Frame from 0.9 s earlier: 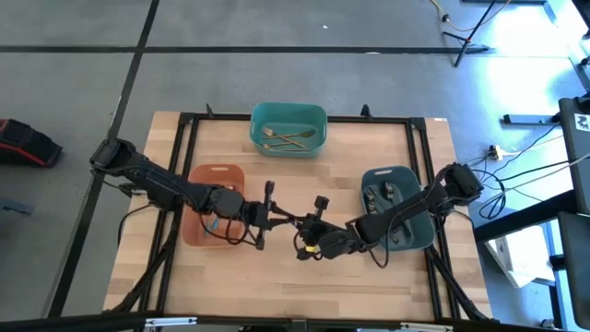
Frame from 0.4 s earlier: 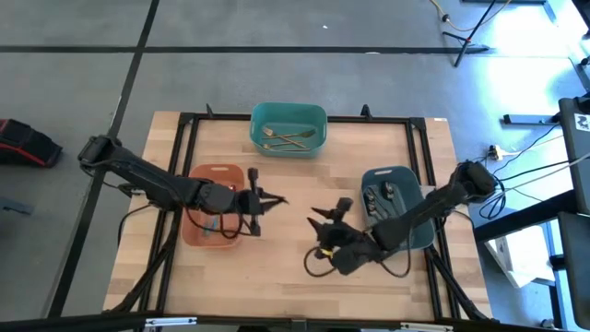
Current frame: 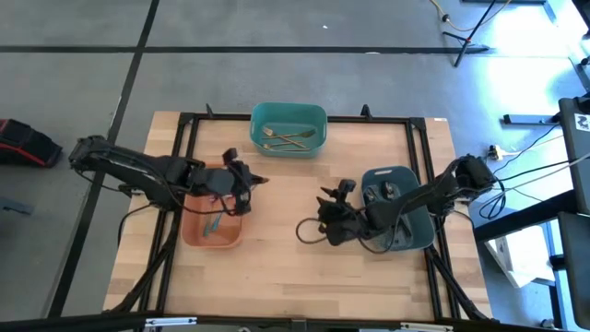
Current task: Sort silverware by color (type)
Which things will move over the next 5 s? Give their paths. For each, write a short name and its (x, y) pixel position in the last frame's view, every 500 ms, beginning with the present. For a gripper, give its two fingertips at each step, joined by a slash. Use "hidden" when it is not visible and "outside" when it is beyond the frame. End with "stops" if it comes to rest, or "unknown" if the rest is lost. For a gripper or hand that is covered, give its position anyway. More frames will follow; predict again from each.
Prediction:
iridescent purple spoon: (253, 187) (227, 193) (222, 206) (221, 211) stops
robot's left gripper: (263, 179)/(263, 179) (227, 176)/(227, 176) (213, 191)/(213, 191) (201, 194)/(206, 197) (223, 182)/(227, 186) (261, 198)/(261, 204) (256, 195)/(256, 197) (245, 193)/(245, 193) (240, 189)/(240, 189) (232, 188)/(232, 188) (233, 190)/(233, 190)
robot's right gripper: (318, 198)/(321, 190) (318, 190)/(322, 182) (319, 198)/(322, 190) (317, 202)/(320, 194) (315, 203)/(317, 195) (318, 206)/(319, 197) (348, 197)/(348, 196) (363, 191)/(363, 191) stops

